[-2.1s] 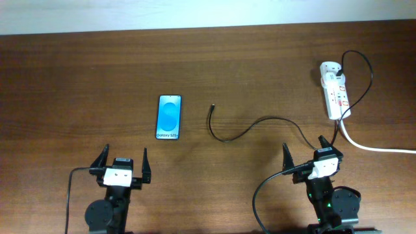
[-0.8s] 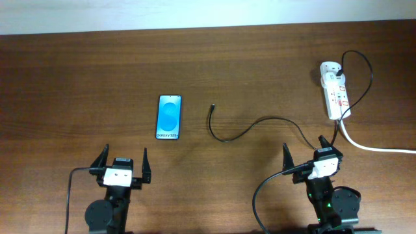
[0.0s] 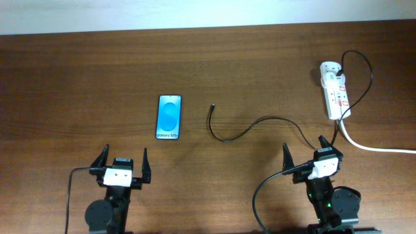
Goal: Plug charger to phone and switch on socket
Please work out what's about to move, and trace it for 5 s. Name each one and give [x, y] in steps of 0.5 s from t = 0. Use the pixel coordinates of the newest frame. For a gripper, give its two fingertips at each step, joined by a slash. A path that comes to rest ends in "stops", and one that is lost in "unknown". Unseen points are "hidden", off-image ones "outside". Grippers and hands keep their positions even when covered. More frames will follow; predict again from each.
robot's left gripper: [108, 146]/[144, 149] [109, 145]/[145, 148] [109, 126]/[147, 134] [122, 86]/[154, 92] [136, 90]/[164, 93] [153, 109]/[182, 108] [156, 111]/[184, 112] [153, 112]/[181, 112] [155, 117]/[182, 117] [158, 116]/[182, 117] [159, 116]/[180, 117]
robot's right gripper: [285, 145]/[319, 137] [285, 144]/[319, 135] [288, 134]/[326, 120] [285, 105]/[321, 95] [267, 101]/[295, 98] [264, 104]/[291, 102] stops

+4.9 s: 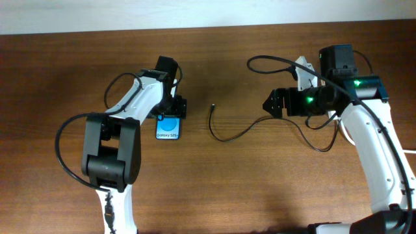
blue-screen Galaxy phone: [168, 117] [169, 120] [177, 101] [182, 97] [186, 93] [190, 89] [191, 87] [192, 92] [194, 104] stops
robot's left gripper: [158, 117]/[181, 117] [159, 119]/[180, 119] [168, 98]/[189, 96] [181, 111]/[199, 97] [178, 103]/[188, 82] [187, 98]/[191, 73] [188, 96]/[192, 71] [183, 104]/[189, 80] [186, 114]/[195, 93] [190, 116]/[198, 95] [191, 116]/[198, 95]
robot's right gripper: [264, 105]/[292, 104] [264, 105]/[291, 103] [264, 103]/[291, 101] [264, 103]/[291, 101] [264, 103]/[291, 102] [264, 103]/[291, 102] [264, 103]/[291, 102] [263, 101]/[290, 101] [229, 95]/[247, 99] [213, 94]/[226, 100] [200, 101]/[210, 106]

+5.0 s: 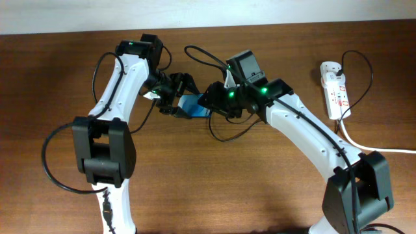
blue-screen Galaxy phone: [196, 105] [196, 106] [196, 106] [197, 106] [198, 106] [241, 95] [299, 63] [270, 59] [293, 84] [287, 80] [232, 63]
robot's left gripper: [191, 116]/[198, 95] [191, 116]/[198, 95] [190, 116]/[198, 95] [190, 116]/[198, 95] [189, 120]/[199, 92] [198, 101]/[214, 78] [214, 75]/[219, 56] [209, 69]/[213, 52] [193, 64]/[195, 45] [194, 64]/[195, 46] [212, 71]/[220, 56]
robot's right gripper: [200, 101]/[210, 106] [197, 105]/[204, 108] [198, 105]/[202, 107] [200, 106]/[200, 106] [200, 106]/[201, 107] [245, 94]/[246, 94] [312, 73]/[312, 74] [275, 62]/[275, 62] [303, 97]/[303, 97] [284, 80]/[284, 80] [233, 70]/[233, 70]

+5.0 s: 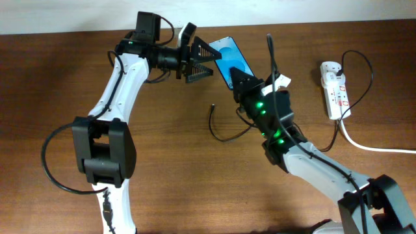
blue-screen Galaxy phone: [232, 63] [232, 66] [229, 62] [226, 61] [225, 61] [200, 65] [172, 68] [155, 68] stops
robot's left gripper: [212, 71]/[220, 56] [218, 66]/[222, 59] [220, 54]/[222, 52] [221, 53]/[221, 51] [221, 52]/[221, 52] [201, 54]/[201, 54] [162, 62]/[162, 62] [150, 60]/[150, 59] stops
robot's right gripper: [233, 70]/[233, 70] [230, 73]/[230, 74] [227, 69]/[227, 70] [225, 69]/[225, 69] [224, 68]/[224, 71] [215, 76]/[226, 93] [212, 126]/[229, 129] [212, 107]/[224, 109] [211, 111]/[218, 113] [211, 109]/[218, 111] [210, 107]/[214, 108]

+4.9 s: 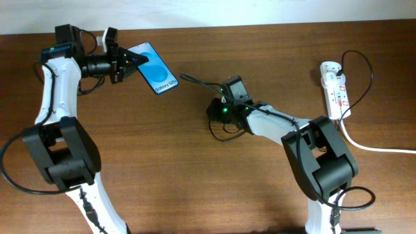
blue-screen Galaxy phone: [153, 68] [154, 68] [173, 67] [184, 66] [184, 66] [184, 66] [183, 66] [183, 66] [185, 66] [189, 67] [191, 65]
black charger cable: [299, 129] [301, 125] [294, 123] [290, 121] [288, 119] stops
robot's left gripper: [147, 61]/[147, 60] [148, 60]/[148, 59] [171, 57]/[171, 57] [180, 57]/[180, 56] [180, 57]/[180, 56] [180, 57]/[180, 56] [180, 57]/[180, 56] [179, 57]/[179, 56] [180, 57]/[180, 56] [186, 58]/[186, 58] [186, 58]/[186, 57]
robot's right gripper: [210, 108]/[216, 109] [217, 102]/[217, 102] [226, 110]/[226, 110] [205, 114]/[205, 114] [200, 107]/[200, 107] [200, 107]/[200, 107] [201, 105]/[201, 105] [204, 103]/[204, 103] [202, 104]/[202, 104] [204, 105]/[204, 105] [207, 103]/[207, 103]

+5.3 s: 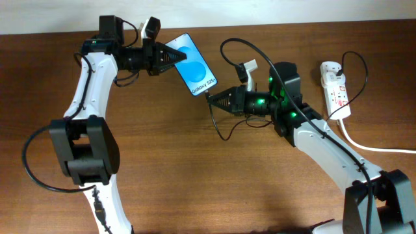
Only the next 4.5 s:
blue-screen Galaxy phone: [191, 64] [192, 64] [192, 64] [192, 64] [193, 67] [195, 77] [194, 99] [201, 112] [200, 116] [199, 117]
black charger cable: [291, 117] [294, 116] [295, 116] [294, 116] [294, 116] [294, 119] [292, 128] [295, 129] stops
robot's left gripper: [186, 58]/[186, 57] [186, 58]/[186, 57] [186, 58]/[186, 57] [186, 58]/[186, 58] [186, 59]/[186, 59] [187, 67]/[188, 66] [193, 93]/[194, 93] [199, 109]/[199, 109] [192, 111]/[199, 109] [187, 112]/[197, 110]
robot's right gripper: [211, 99]/[212, 99] [214, 98]/[214, 98] [218, 94]/[218, 94] [216, 94]/[216, 94] [216, 94]/[216, 94] [223, 91]/[226, 93] [233, 101]/[242, 105] stops

